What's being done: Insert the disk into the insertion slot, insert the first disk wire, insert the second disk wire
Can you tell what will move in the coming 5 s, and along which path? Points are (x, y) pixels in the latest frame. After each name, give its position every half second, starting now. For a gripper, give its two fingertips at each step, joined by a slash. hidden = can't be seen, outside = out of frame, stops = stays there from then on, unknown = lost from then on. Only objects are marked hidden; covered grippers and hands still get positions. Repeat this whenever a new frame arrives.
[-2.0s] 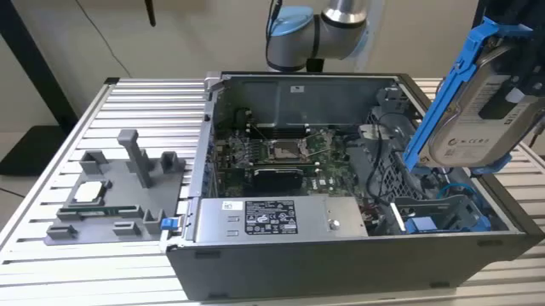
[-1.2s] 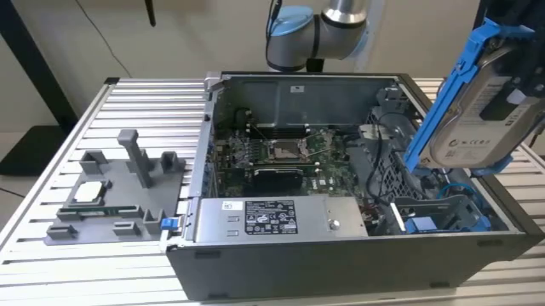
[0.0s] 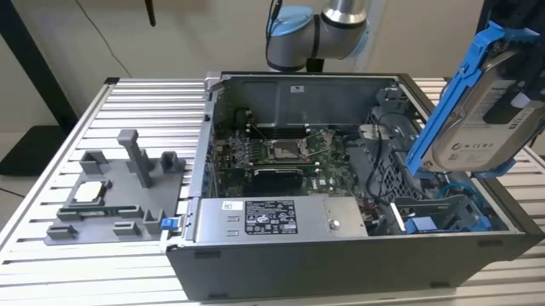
hard disk in blue caddy: (488, 109) (489, 110) (491, 112) (493, 115) (497, 118) (499, 121) (500, 123) (499, 126) (496, 129) (493, 132) (490, 136)
gripper: (486, 115)/(486, 115) (487, 116)/(487, 116) (488, 117)/(488, 117) (490, 120)/(490, 120) (494, 122)/(494, 122) (496, 125)/(496, 125) (495, 127)/(495, 127) (495, 128)/(495, 128) (492, 131)/(492, 131) (490, 135)/(490, 135) (488, 138)/(488, 138)

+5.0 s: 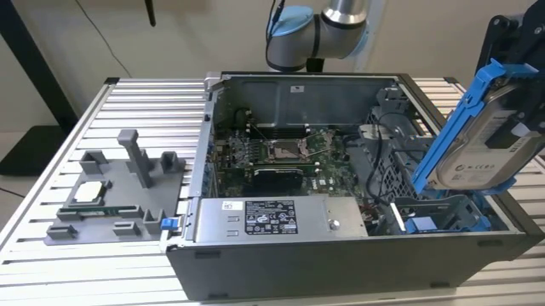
hard disk in blue caddy: (490, 136) (486, 139) (483, 143) (478, 147) (473, 151) (470, 153) (469, 156) (468, 158) (466, 160) (464, 163) (462, 165)
gripper: (488, 138)/(488, 138) (487, 140)/(487, 140) (483, 145)/(483, 145) (478, 150)/(478, 150) (473, 152)/(473, 152) (471, 155)/(471, 155) (470, 156)/(470, 156) (470, 158)/(470, 158) (468, 160)/(468, 160) (466, 162)/(466, 162) (464, 165)/(464, 165)

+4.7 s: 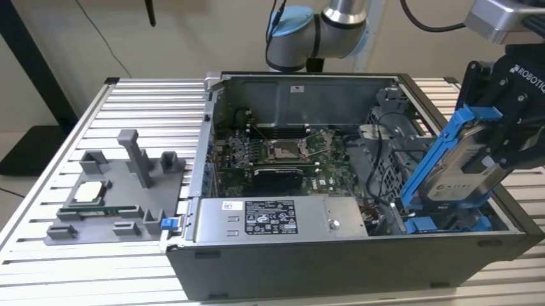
hard disk in blue caddy: (463, 163) (461, 166) (459, 169) (457, 170) (455, 171) (453, 173) (451, 175) (449, 177) (447, 180) (442, 188) (437, 198)
gripper: (465, 163)/(465, 163) (463, 166)/(463, 166) (462, 169)/(462, 169) (460, 171)/(460, 171) (459, 172)/(459, 172) (458, 174)/(458, 174) (455, 176)/(455, 176) (452, 178)/(452, 178) (450, 180)/(450, 180) (449, 181)/(449, 181) (439, 151)/(471, 204)

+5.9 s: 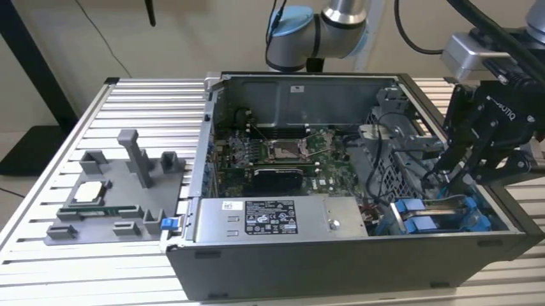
gripper: (440, 147)/(473, 200) (439, 143)/(470, 195) (438, 136)/(470, 186) (434, 131)/(465, 180) (429, 126)/(458, 173) (426, 125)/(454, 171) (424, 125)/(452, 170) stops

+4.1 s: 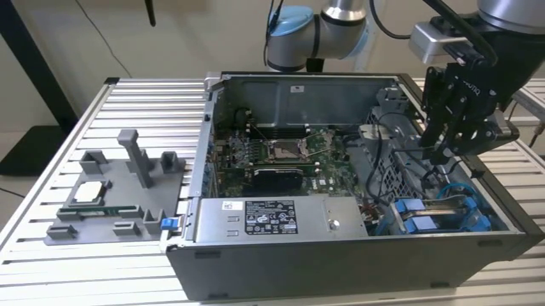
gripper: (422, 126)/(454, 171) (421, 126)/(453, 171) (420, 126)/(452, 171) (420, 126)/(452, 171) (420, 126)/(453, 171) (432, 153)/(432, 153) (432, 154)/(432, 154) (433, 155)/(433, 155) (436, 158)/(436, 158) (440, 161)/(440, 161) (443, 165)/(443, 165)

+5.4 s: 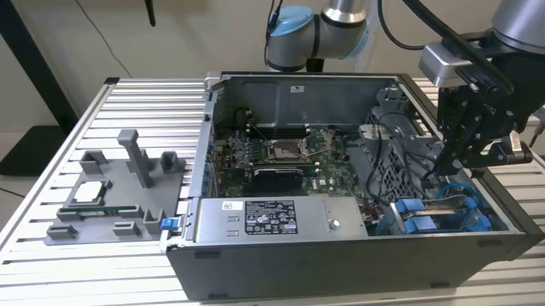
black disk cable: (412, 161) (414, 161) (416, 162) (419, 163) (421, 163) (422, 163) stops
gripper: (446, 168)/(446, 168) (449, 172)/(449, 172) (452, 175)/(452, 175) (455, 178)/(455, 178) (457, 180)/(457, 180) (458, 182)/(458, 182) (457, 183)/(457, 183) (458, 184)/(458, 184) stops

